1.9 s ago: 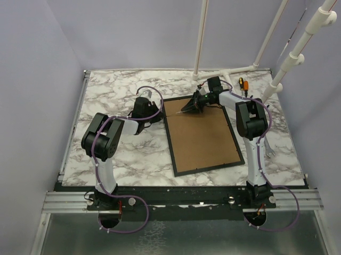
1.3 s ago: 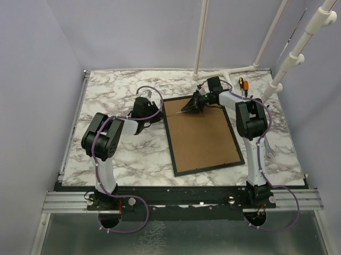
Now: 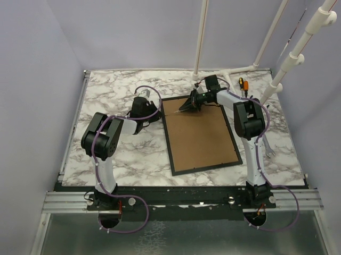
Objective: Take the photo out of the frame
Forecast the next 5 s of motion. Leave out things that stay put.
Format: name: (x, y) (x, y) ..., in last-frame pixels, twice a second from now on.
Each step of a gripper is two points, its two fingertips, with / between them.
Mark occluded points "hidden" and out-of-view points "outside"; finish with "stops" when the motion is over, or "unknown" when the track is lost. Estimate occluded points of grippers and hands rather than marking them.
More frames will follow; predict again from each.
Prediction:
thin clear-handled screwdriver: (178, 111) (177, 109) (175, 110) (172, 111) (170, 113) (173, 114) (188, 118) (209, 125) (224, 133) (232, 145) (237, 154)
robot's left gripper: (163, 115)/(163, 114) (163, 114)/(163, 114) (164, 115)/(164, 115) (164, 117)/(164, 117) (164, 117)/(164, 117) (163, 121)/(164, 121) (159, 120)/(162, 119) (156, 101)/(171, 99) (162, 100)/(174, 104) (167, 103)/(176, 108) (168, 104)/(171, 105)
robot's right gripper: (179, 111)/(179, 112) (177, 110)/(178, 110) (174, 110)/(175, 111) (170, 112)/(171, 113) (168, 114)/(169, 114) (170, 117)/(171, 117) (187, 111)/(188, 111) (206, 126)/(207, 126) (227, 134)/(229, 134) (238, 155)/(240, 156) (235, 156)/(237, 157)

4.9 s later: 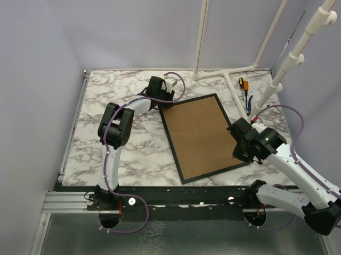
black picture frame with brown backing: (202, 136) (201, 137) (202, 140) (202, 140) (201, 138) (199, 135) (196, 133) (189, 135) (184, 130) (186, 127) (190, 127)
thin clear-handled screwdriver: (238, 155) (233, 151) (234, 154) (242, 161) (238, 160) (234, 158) (231, 155) (228, 146) (227, 125) (219, 116) (206, 115)
robot's left gripper: (169, 103)/(172, 105) (164, 106)/(166, 107) (155, 115)/(158, 115) (160, 100)/(163, 100) (161, 102)/(165, 102) (161, 104)/(165, 103) (159, 107)/(162, 106) (146, 117)/(150, 116) (139, 131)/(143, 130) (143, 139)/(147, 137) (150, 142)/(154, 140)
robot's right gripper: (237, 156)/(238, 157) (230, 152)/(232, 152) (234, 154)/(236, 155) (243, 165)/(245, 165) (239, 165)/(241, 165) (236, 161)/(237, 162) (233, 157)/(234, 157) (231, 148)/(233, 148) (229, 126)/(231, 126) (230, 107)/(231, 108) (212, 110)/(213, 110)

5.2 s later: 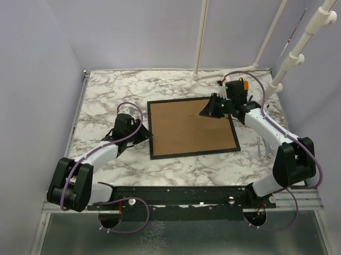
thin clear-handled screwdriver: (200, 115) (185, 125) (172, 132) (170, 136) (168, 136) (167, 135) (167, 135) (167, 134) (165, 133) (162, 132) (160, 131)
robot's right gripper: (201, 114)/(202, 114) (178, 126)/(179, 126) (173, 131)/(173, 132) (171, 136)/(171, 136) (169, 135)/(170, 136) (169, 135)/(169, 135) (168, 134)/(169, 135) (168, 134)/(168, 135) (166, 133)/(166, 134) (163, 131)/(164, 132) (160, 129)/(161, 130)

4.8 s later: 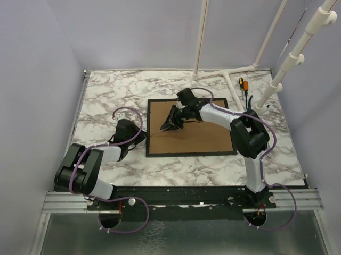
thin clear-handled screwdriver: (161, 131) (159, 130) (159, 131) (160, 130) (178, 113) (171, 109) (169, 107) (169, 107) (169, 109) stops
robot's left gripper: (148, 133)/(148, 133) (150, 135)/(150, 135) (152, 136)/(152, 136) (153, 138)/(153, 138) (151, 136)/(151, 136) (147, 126)/(149, 125) (151, 120)/(153, 118) stops
robot's right gripper: (161, 130)/(162, 130) (159, 130)/(160, 130) (158, 131)/(159, 131) (158, 130)/(160, 130) (177, 113)/(179, 113) (171, 110)/(171, 110) (170, 106)/(171, 106) (170, 107)/(171, 108) (170, 108)/(170, 109) (169, 110)/(170, 111) (169, 111)/(170, 112)

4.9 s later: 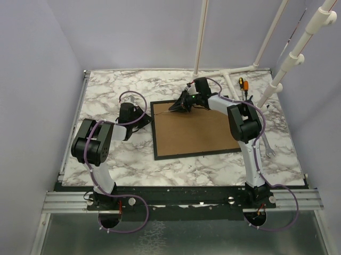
robot's left gripper: (152, 119)/(153, 118) (152, 118)/(153, 118) (152, 118)/(153, 118) (151, 114)/(153, 113) stops

